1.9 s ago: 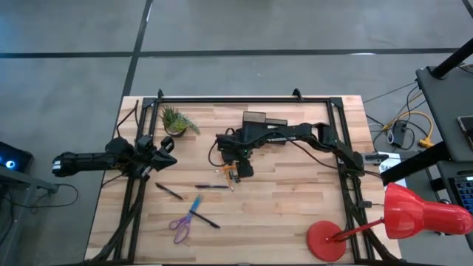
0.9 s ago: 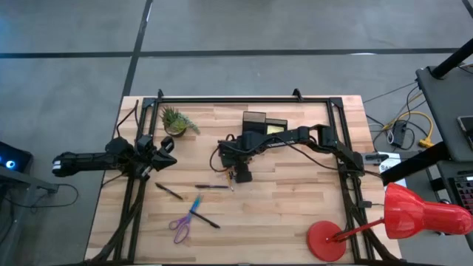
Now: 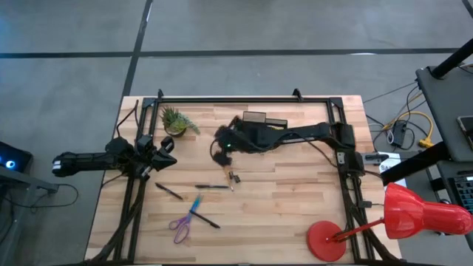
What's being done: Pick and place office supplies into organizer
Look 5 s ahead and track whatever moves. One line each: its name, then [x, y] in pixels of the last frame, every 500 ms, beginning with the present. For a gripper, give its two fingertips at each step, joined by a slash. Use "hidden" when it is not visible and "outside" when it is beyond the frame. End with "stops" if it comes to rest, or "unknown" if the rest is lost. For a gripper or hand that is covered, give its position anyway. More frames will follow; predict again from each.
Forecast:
orange pencil: hidden [245, 101] [247, 107] [249, 113] [251, 117] stops
robot's right gripper: [219, 139]/[219, 138] [244, 104]/[245, 104] [253, 104]/[254, 104] [254, 108]/[254, 108] [247, 116]/[252, 111] [238, 155]/[242, 149] [230, 167]/[236, 166] [229, 161]/[235, 160] [228, 159]/[233, 158] stops

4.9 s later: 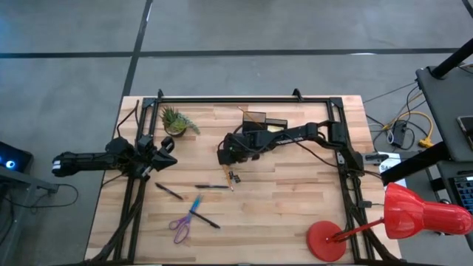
robot's right gripper: [228, 161]/[230, 160] [229, 161]/[230, 161] [228, 156]/[228, 156] [258, 133]/[258, 133] [253, 131]/[254, 131] [250, 135]/[253, 134] [234, 172]/[240, 167] [227, 175]/[234, 170] [229, 174]/[233, 172] [232, 168]/[232, 168] [254, 134]/[254, 134]

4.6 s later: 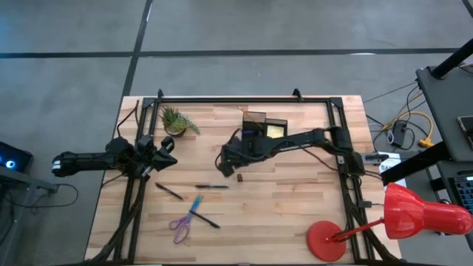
robot's right gripper: [234, 159]/[234, 159] [253, 130]/[253, 130] [252, 127]/[253, 127] [253, 129]/[253, 129] [246, 152]/[250, 148] [236, 173]/[245, 169] [231, 180]/[239, 174] [235, 179]/[243, 173] [237, 178]/[242, 174] [244, 172]/[244, 172] [249, 138]/[250, 138]

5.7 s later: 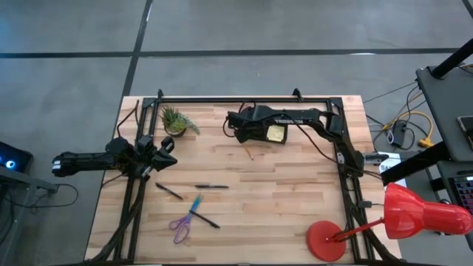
orange pencil: [244, 144] [244, 144] [244, 144] [244, 144] [244, 144] [244, 144] [244, 144] [243, 142] hidden [251, 106] [258, 117]
robot's right gripper: [256, 127]/[256, 127] [255, 128]/[259, 126] [247, 152]/[252, 146] [245, 154]/[251, 150] [246, 160]/[251, 157] [248, 158]/[252, 154] [248, 157]/[248, 157] [243, 159]/[244, 159] [239, 137]/[239, 137] [270, 116]/[270, 116] [284, 115]/[284, 115]

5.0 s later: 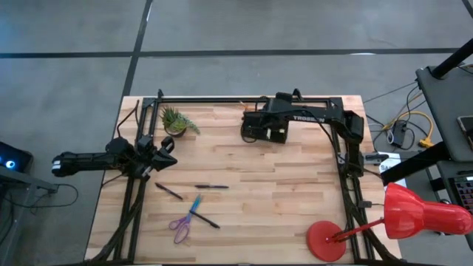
robot's right gripper: [284, 115]/[284, 115] [286, 107]/[286, 106] [288, 103]/[287, 103] [288, 102]/[288, 102] [282, 103]/[281, 103] [274, 105]/[272, 102] [258, 126]/[255, 121] [219, 179]/[219, 173] [211, 190]/[210, 184] stops

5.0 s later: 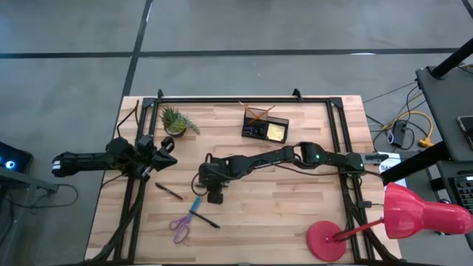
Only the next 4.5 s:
black pen: [212, 186] [211, 184] [200, 179] hidden [214, 158] [214, 158] [215, 158] [219, 157] [218, 155] [213, 136]
robot's right gripper: [209, 188]/[209, 183] [210, 186]/[210, 185] [197, 177]/[197, 177] [210, 149]/[210, 149] [220, 156]/[220, 155] [209, 162]/[214, 159] [207, 159]/[213, 154] [219, 161]/[222, 158] [219, 160]/[220, 159] [213, 142]/[213, 141]

